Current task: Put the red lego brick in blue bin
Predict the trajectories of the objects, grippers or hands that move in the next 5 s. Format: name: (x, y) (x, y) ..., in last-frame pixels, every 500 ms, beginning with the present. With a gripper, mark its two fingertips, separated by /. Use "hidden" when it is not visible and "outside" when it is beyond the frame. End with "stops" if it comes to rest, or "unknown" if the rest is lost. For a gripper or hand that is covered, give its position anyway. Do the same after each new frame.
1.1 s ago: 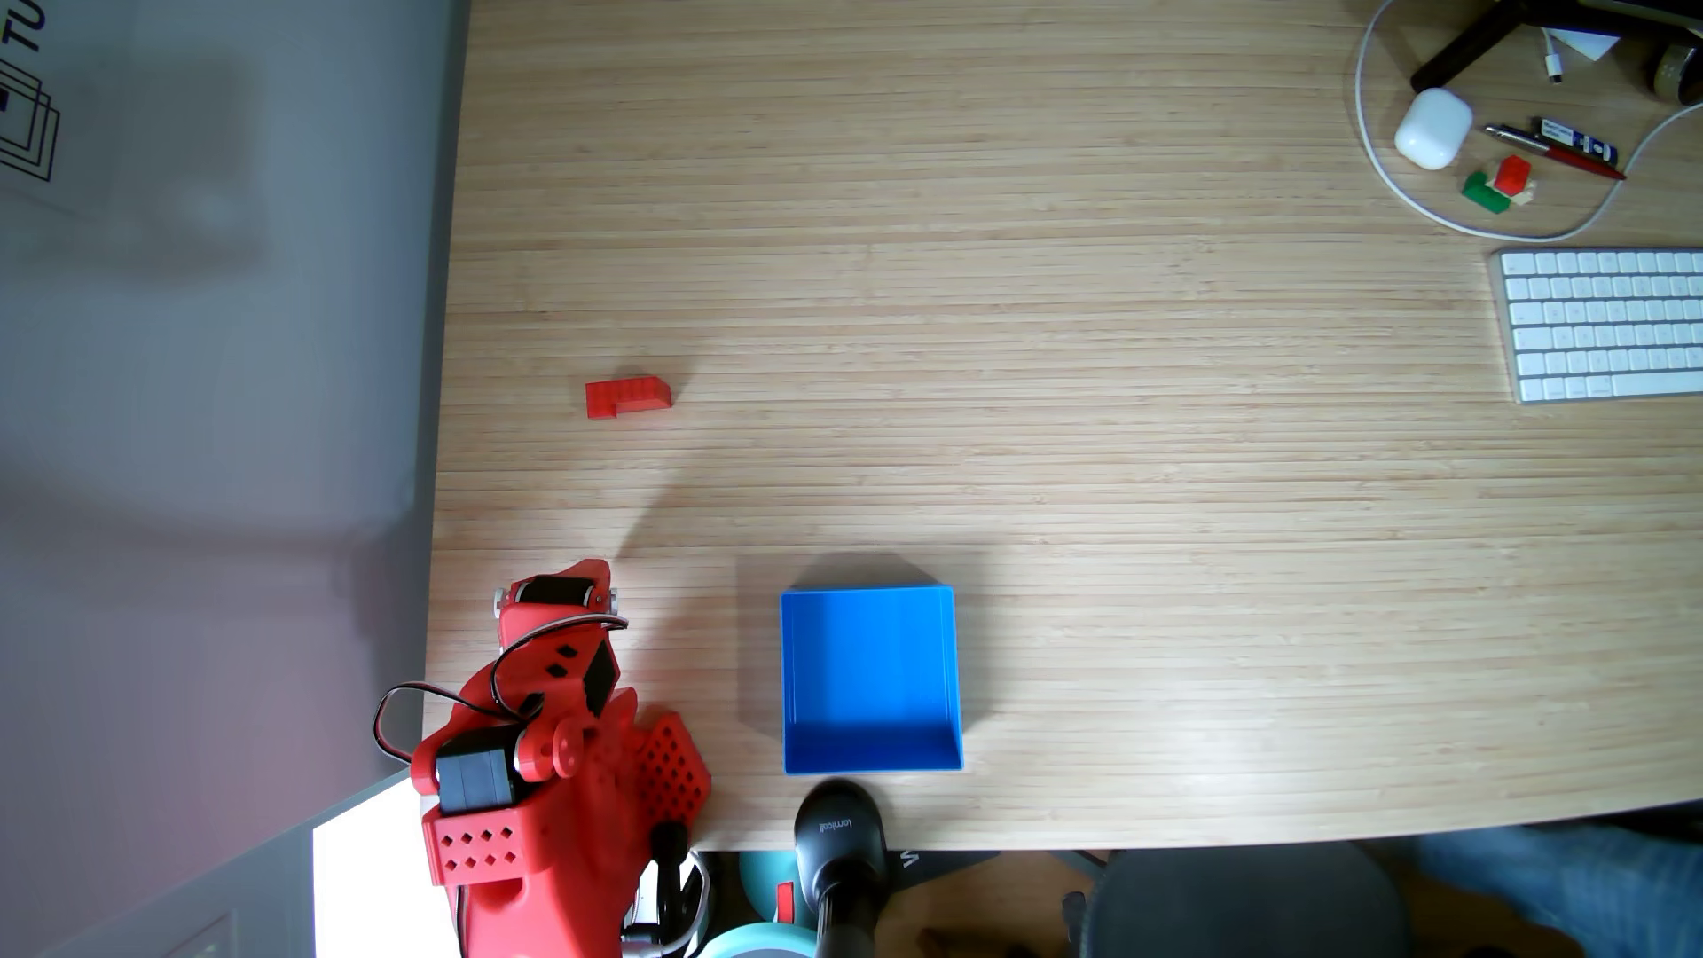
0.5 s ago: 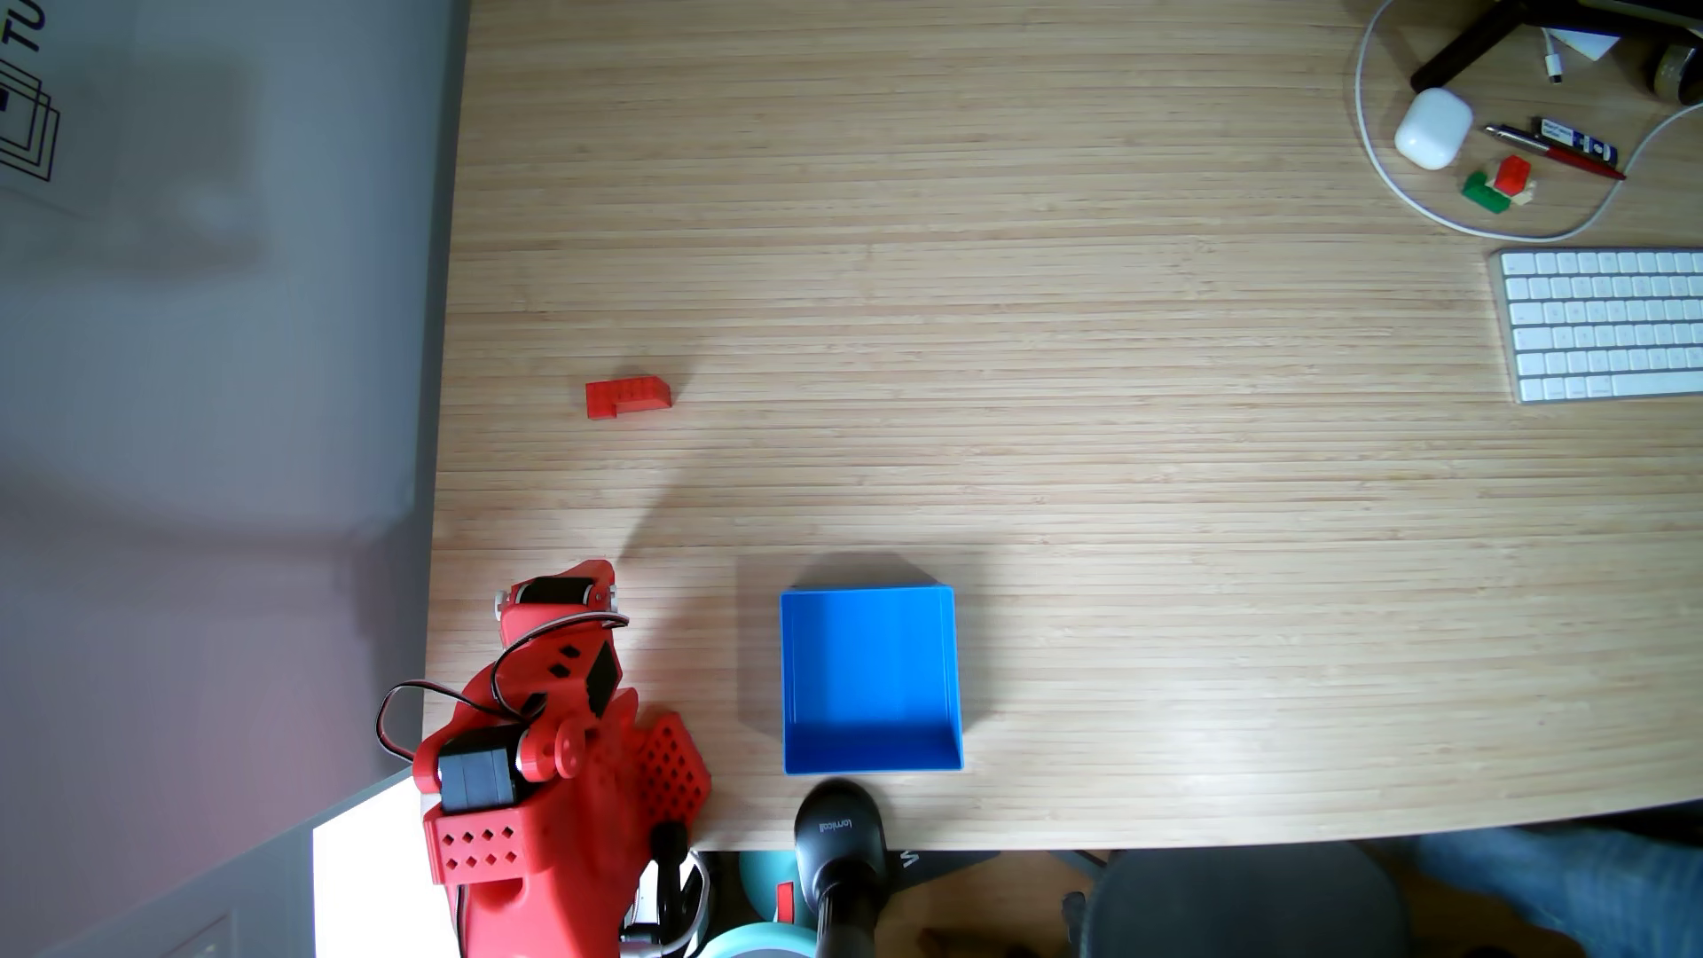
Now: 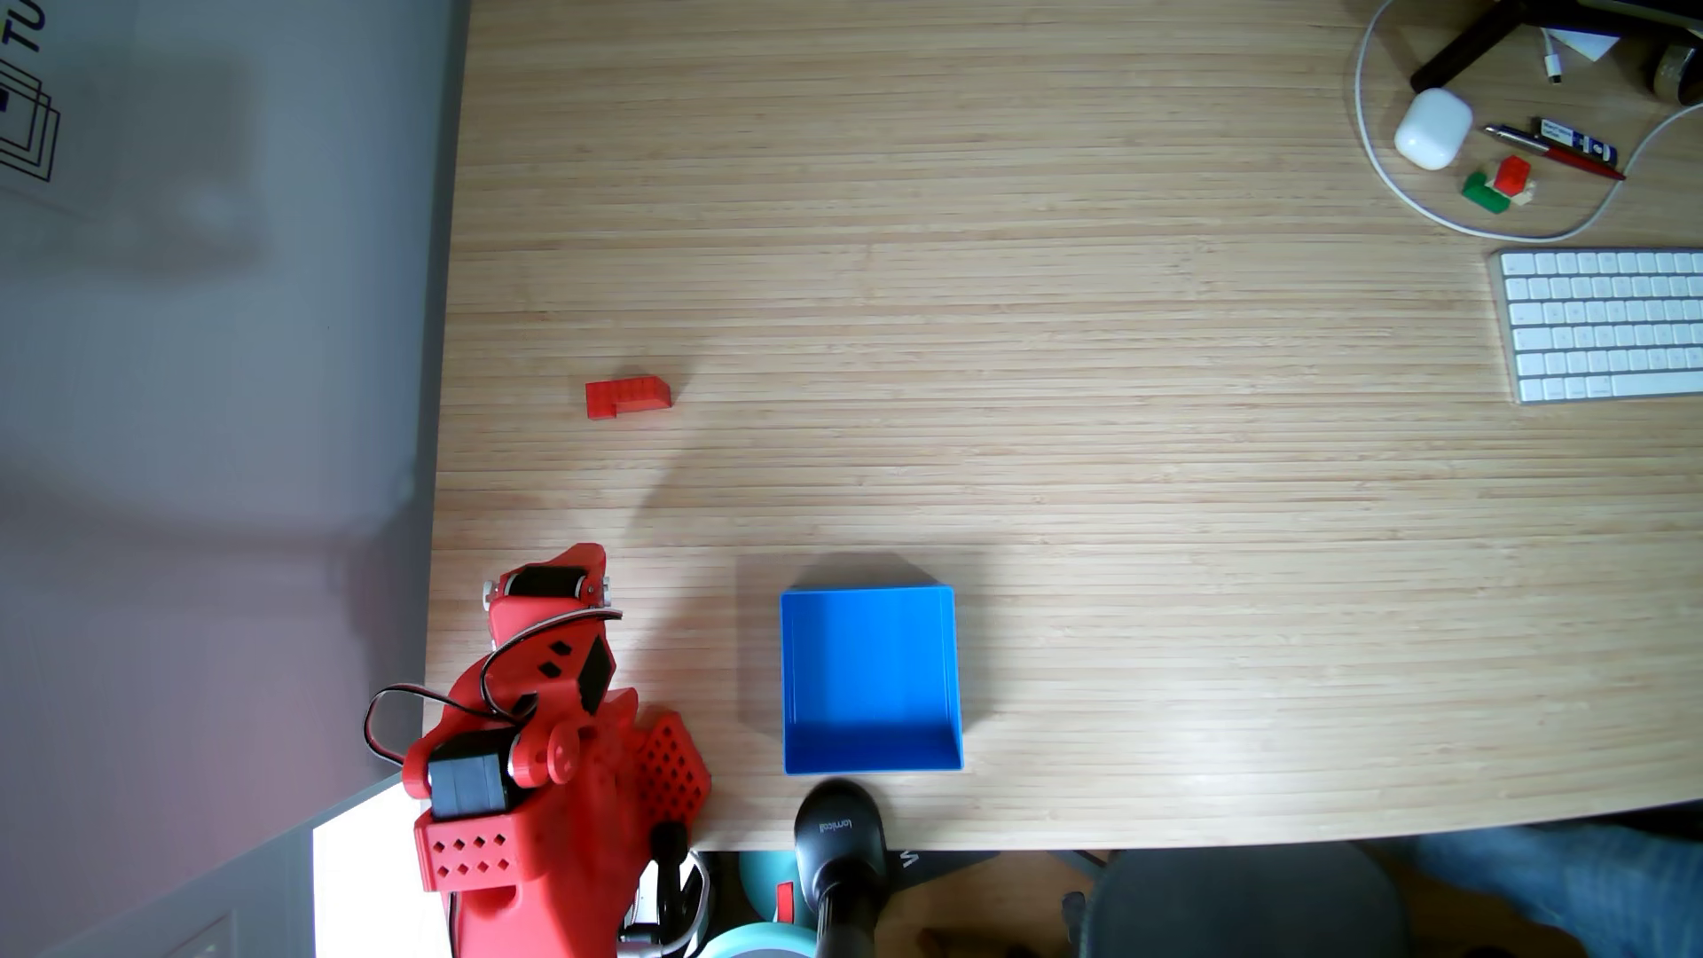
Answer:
red robot gripper: (596, 548)/(601, 561) (575, 507)/(580, 543) (562, 410)/(570, 494) (590, 360)/(604, 447) (623, 371)/(638, 430) (633, 383)/(641, 420) (646, 391)/(645, 418) (694, 416)/(688, 444) (761, 481)/(757, 506) (800, 560)/(807, 581) (838, 639)/(857, 656)

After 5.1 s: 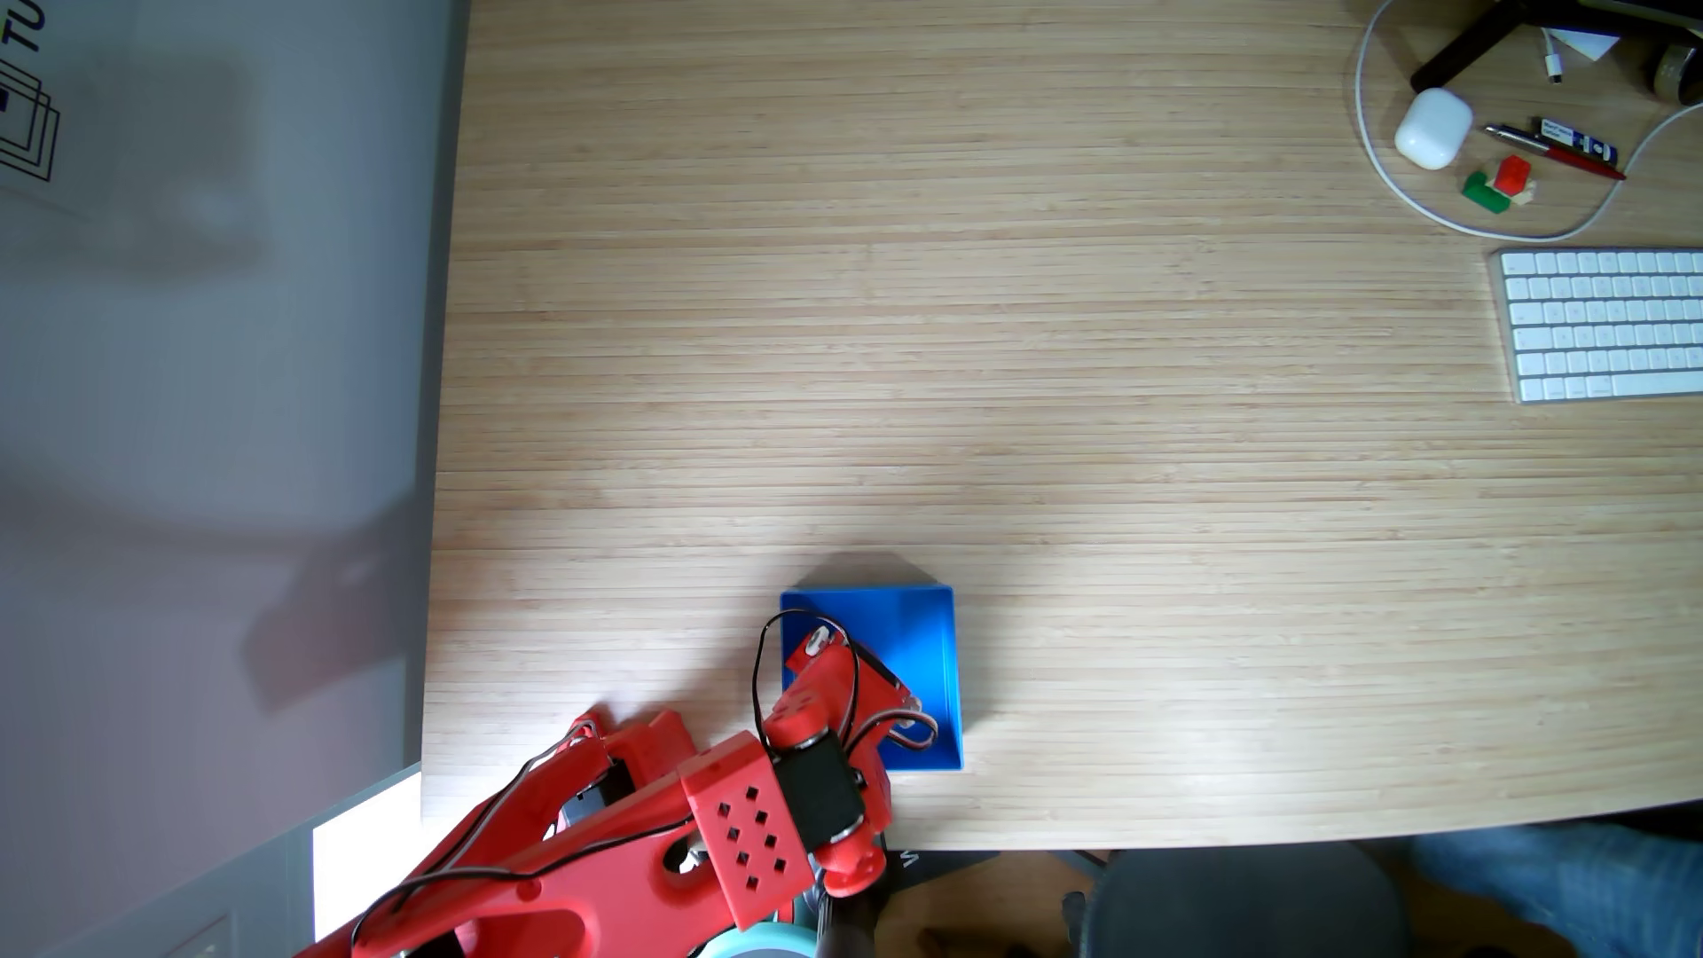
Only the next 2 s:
red robot gripper: (846, 655)/(868, 671) (837, 653)/(877, 652) (786, 614)/(825, 611) (708, 550)/(732, 557) (630, 486)/(639, 503)

